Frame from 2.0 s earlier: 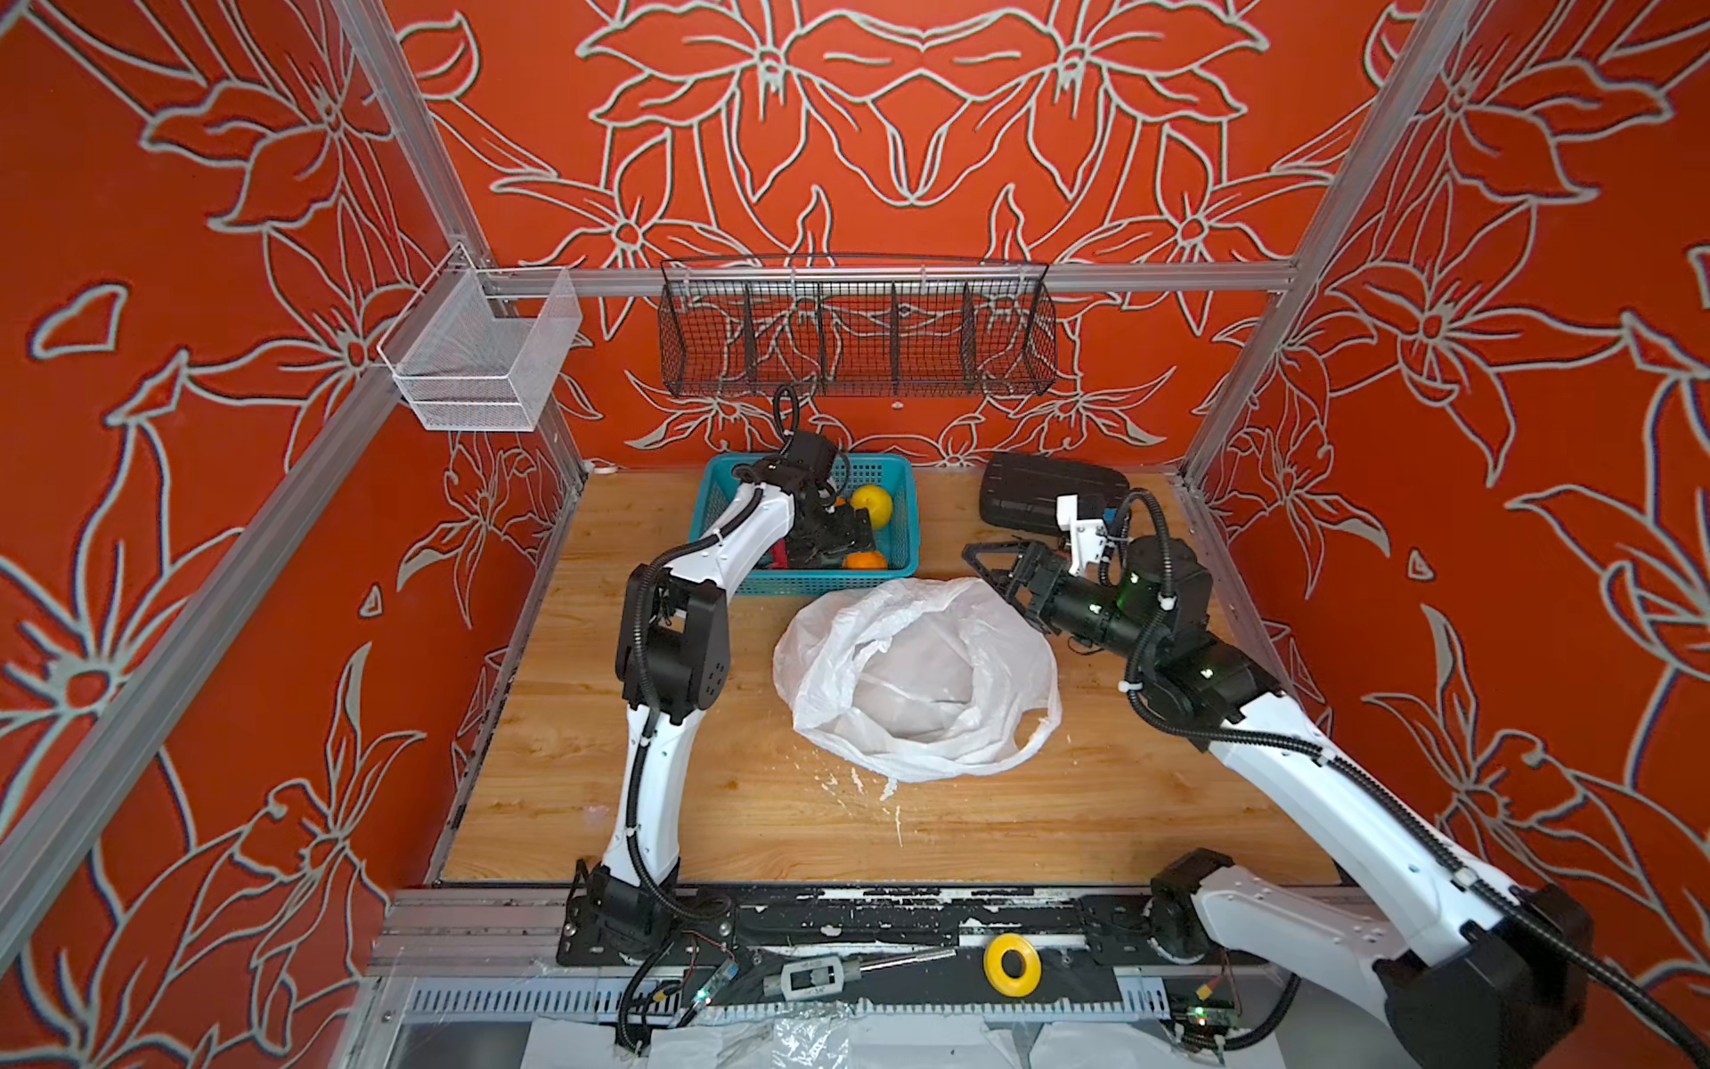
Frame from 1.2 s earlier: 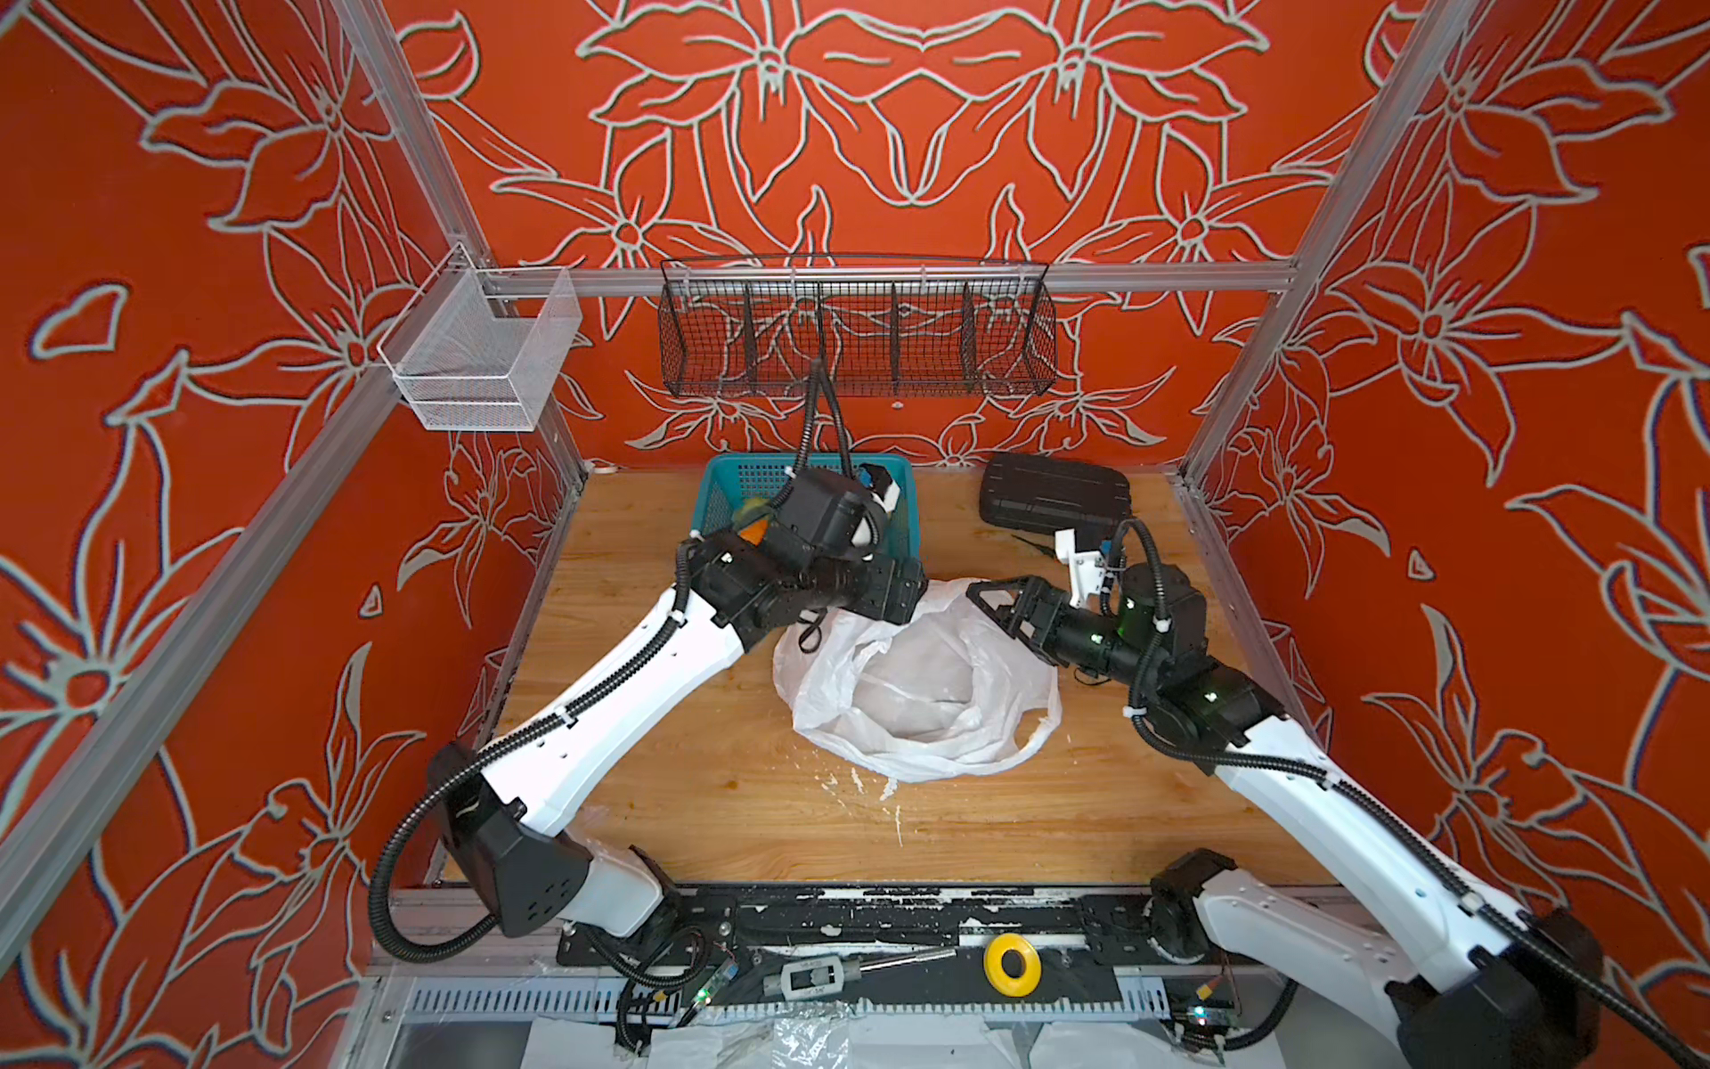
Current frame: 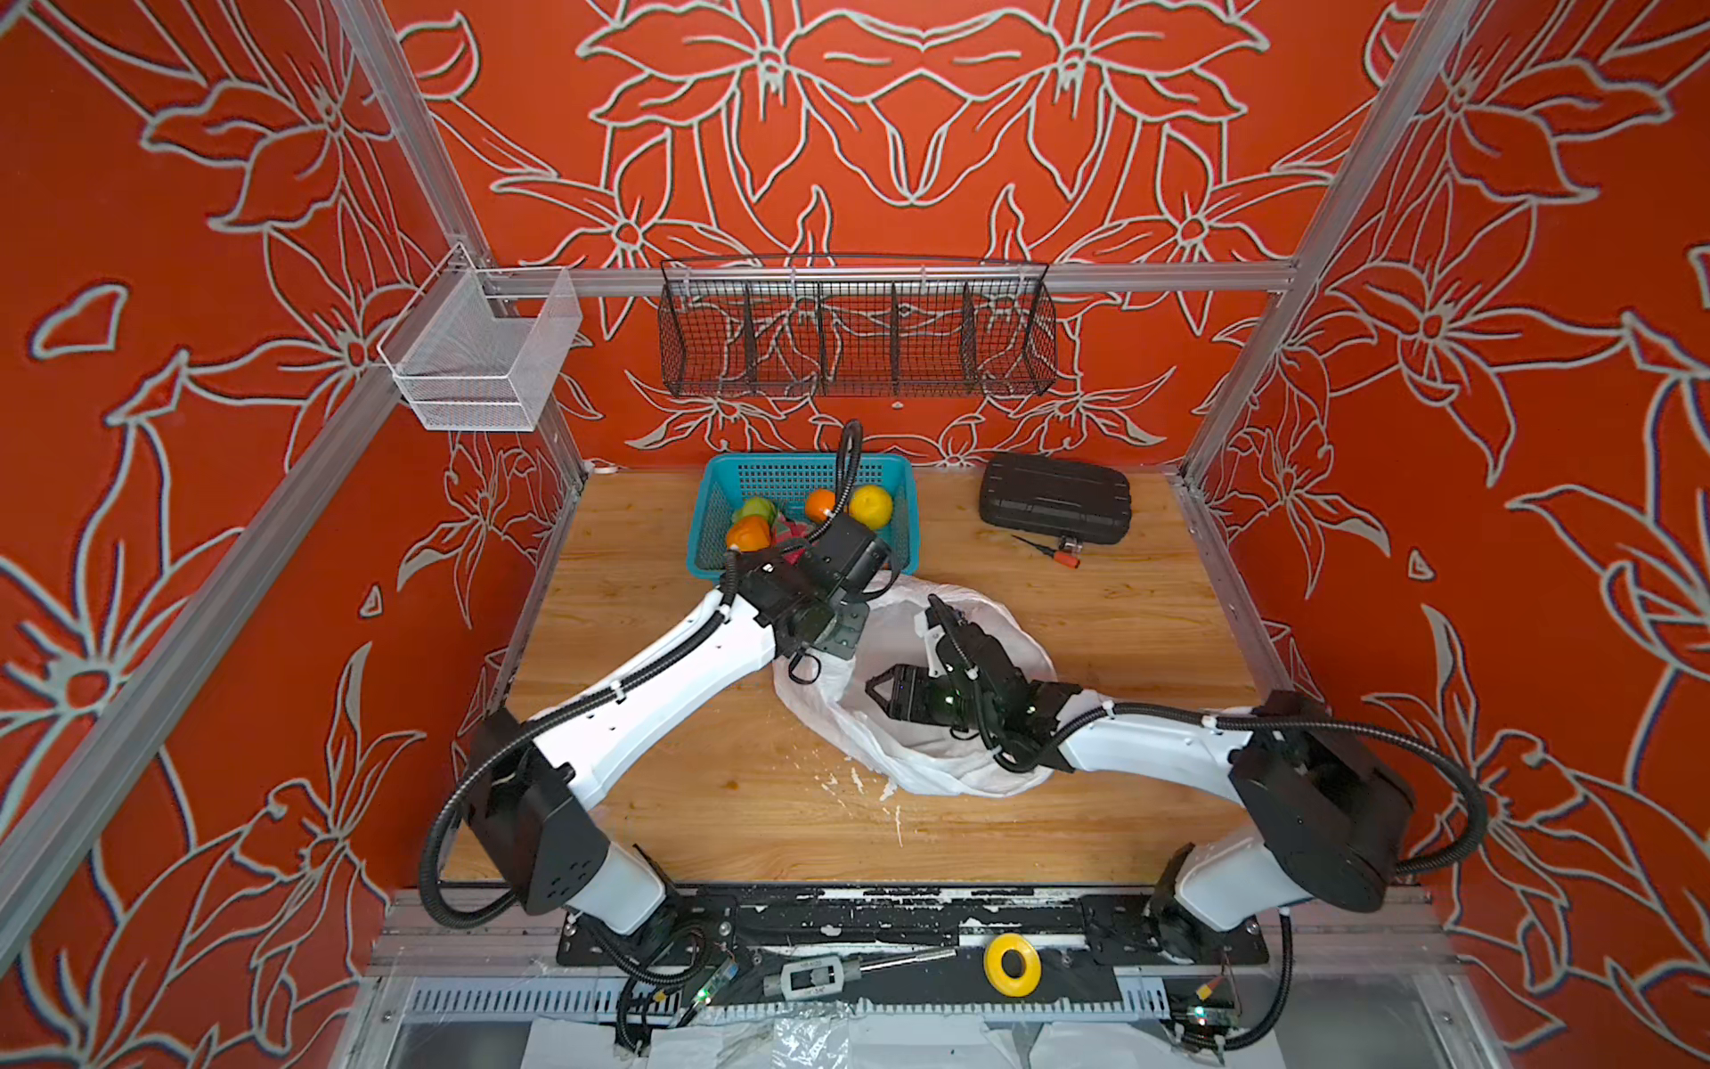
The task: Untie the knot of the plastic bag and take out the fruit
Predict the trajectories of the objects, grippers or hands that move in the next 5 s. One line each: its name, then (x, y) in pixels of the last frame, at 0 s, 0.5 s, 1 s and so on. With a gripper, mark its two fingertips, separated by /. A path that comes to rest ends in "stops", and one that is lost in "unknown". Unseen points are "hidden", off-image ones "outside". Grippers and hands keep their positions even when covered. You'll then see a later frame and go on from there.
white plastic bag: (916, 684) (924, 684) (921, 682) (915, 679) (895, 677) (890, 678) (894, 685) (912, 693) (921, 735) stops
orange fruit: hidden hidden hidden hidden (844, 663) (840, 667) (862, 681) (894, 699) (890, 733) (896, 719) (923, 669)
left gripper: (844, 657)/(863, 628) (852, 659)/(865, 622) (831, 663)/(843, 631) (804, 663)/(817, 640) (795, 684)/(804, 669) (791, 698)/(799, 685) (793, 698)/(801, 685) (806, 659)/(817, 644) (846, 641)/(857, 627) (855, 619)/(870, 598) (840, 623)/(862, 588)
right gripper: (866, 684)/(887, 714) (872, 648)/(883, 687) (861, 634)/(879, 676) (854, 631)/(875, 672) (833, 641)/(852, 677) (828, 650)/(845, 683) (854, 663)/(868, 697) (886, 683)/(897, 719) (882, 717)/(892, 758) (886, 707)/(903, 750) (911, 662)/(931, 705)

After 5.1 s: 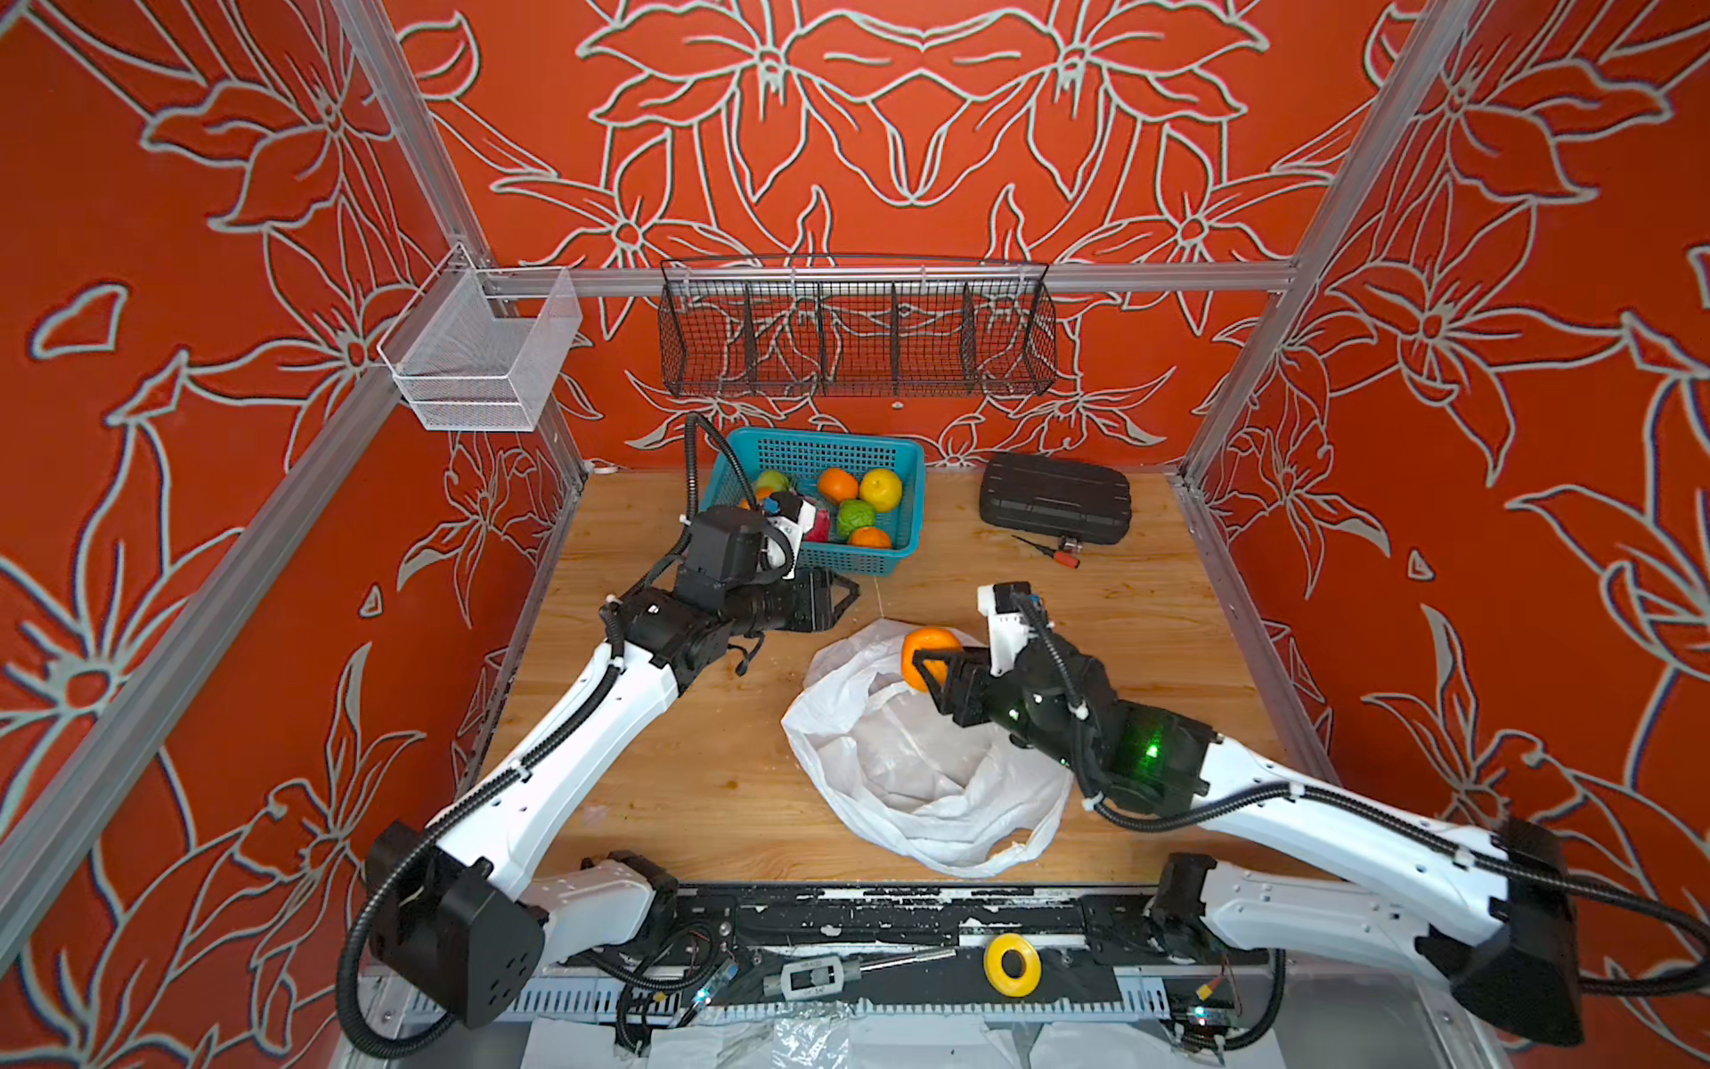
orange fruit: (930, 657) (947, 579) (950, 528) (942, 514) (942, 503) (918, 483) (881, 464) (877, 494) (880, 509) stops
left gripper: (836, 625)/(860, 588) (858, 625)/(895, 583) (883, 601)/(924, 559) (932, 558)/(945, 502) (960, 534)/(954, 477) (931, 512)/(932, 470) (886, 495)/(899, 465) (880, 514)/(890, 484) (887, 521)/(897, 487) (903, 518)/(911, 489) (880, 648)/(888, 608)
right gripper: (916, 652)/(938, 695) (935, 567)/(956, 606) (940, 513)/(963, 549) (935, 502)/(961, 536) (938, 494)/(964, 526) (977, 484)/(997, 517) (1030, 477)/(1046, 511) (1041, 501)/(1054, 534) (1051, 510)/(1062, 546) (1037, 510)/(1050, 548) (969, 643)/(995, 670)

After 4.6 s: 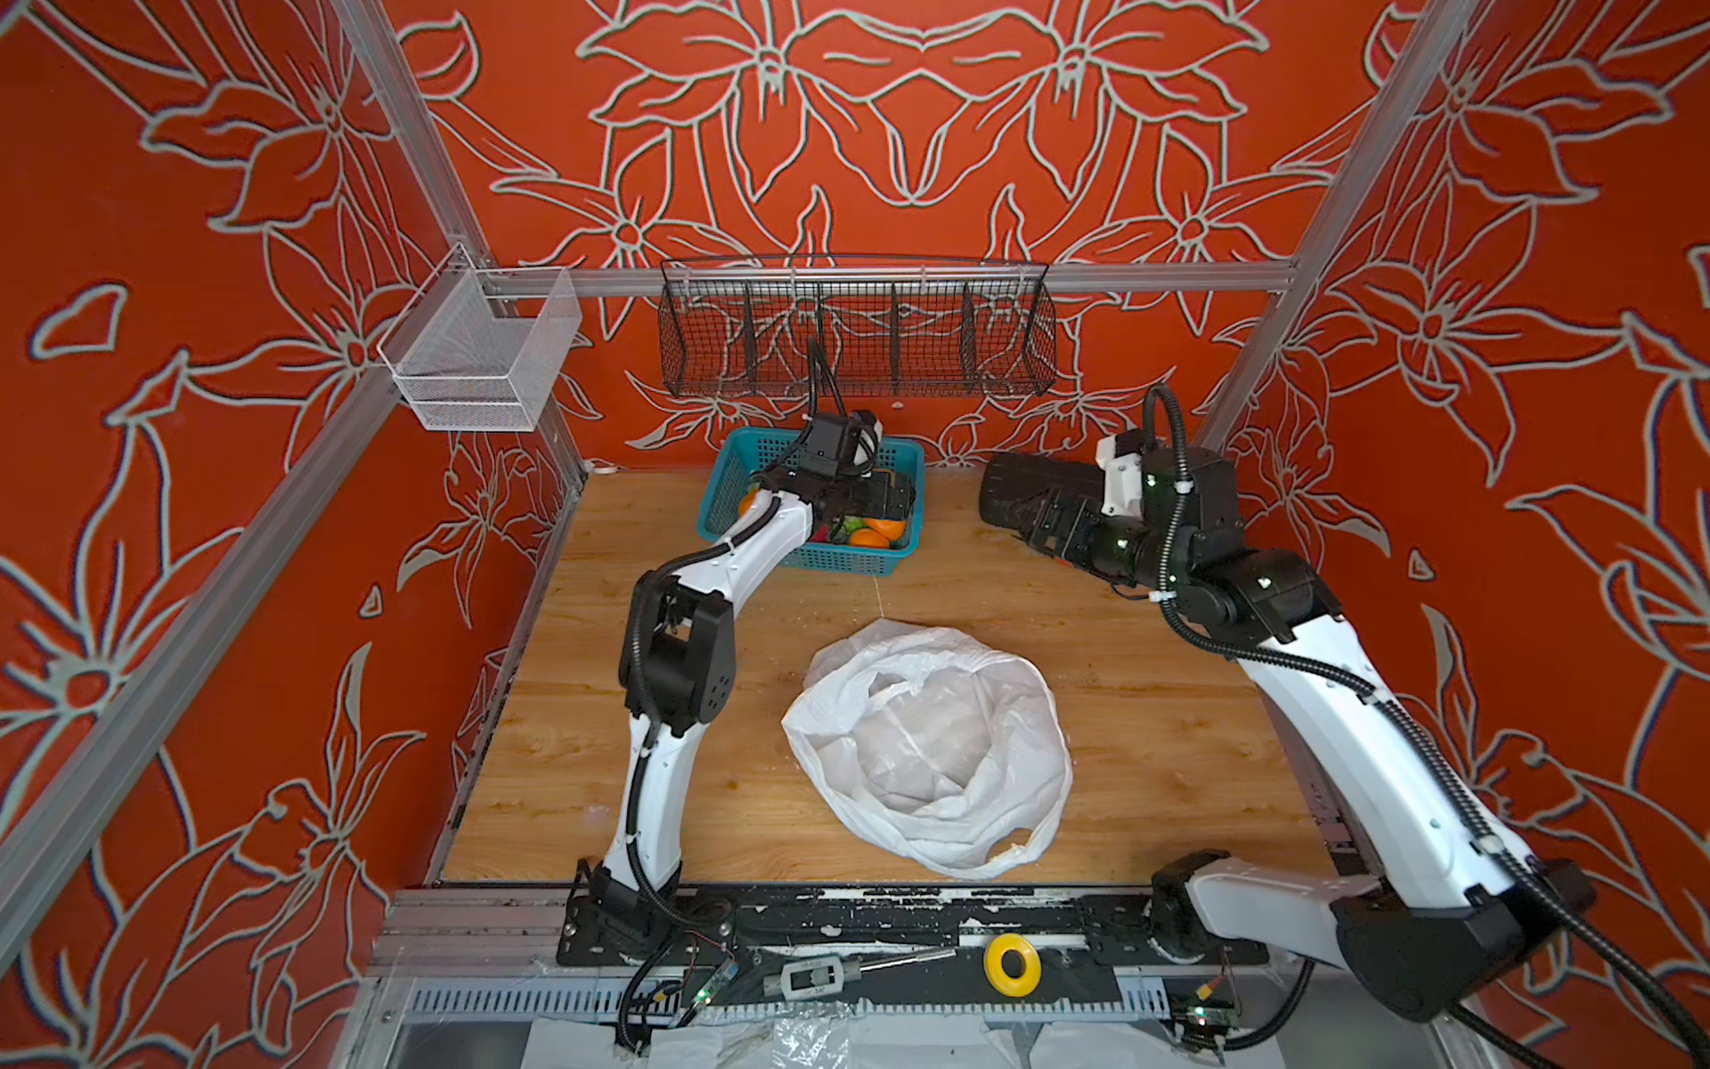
white plastic bag: (927, 746) (927, 746) (929, 747) (931, 742) (931, 733) (941, 716) (961, 695) (971, 683) (959, 686) stops
left gripper: (903, 516)/(911, 484) (874, 681)/(882, 640) (861, 779)/(871, 742) (869, 782)/(878, 746) (864, 693)/(872, 657) (856, 655)/(864, 618) (857, 668)/(865, 628) (814, 688)/(820, 646) (745, 693)/(748, 654) (733, 684)/(736, 645) (724, 684)/(727, 644)
right gripper: (1026, 513)/(1039, 551) (955, 676)/(984, 700) (933, 760)/(962, 794) (936, 760)/(961, 799) (944, 688)/(963, 723) (987, 632)/(1000, 667) (1055, 598)/(1063, 638) (1103, 606)/(1104, 646) (1097, 641)/(1091, 676) (1082, 632)/(1077, 668) (1079, 628)/(1074, 665)

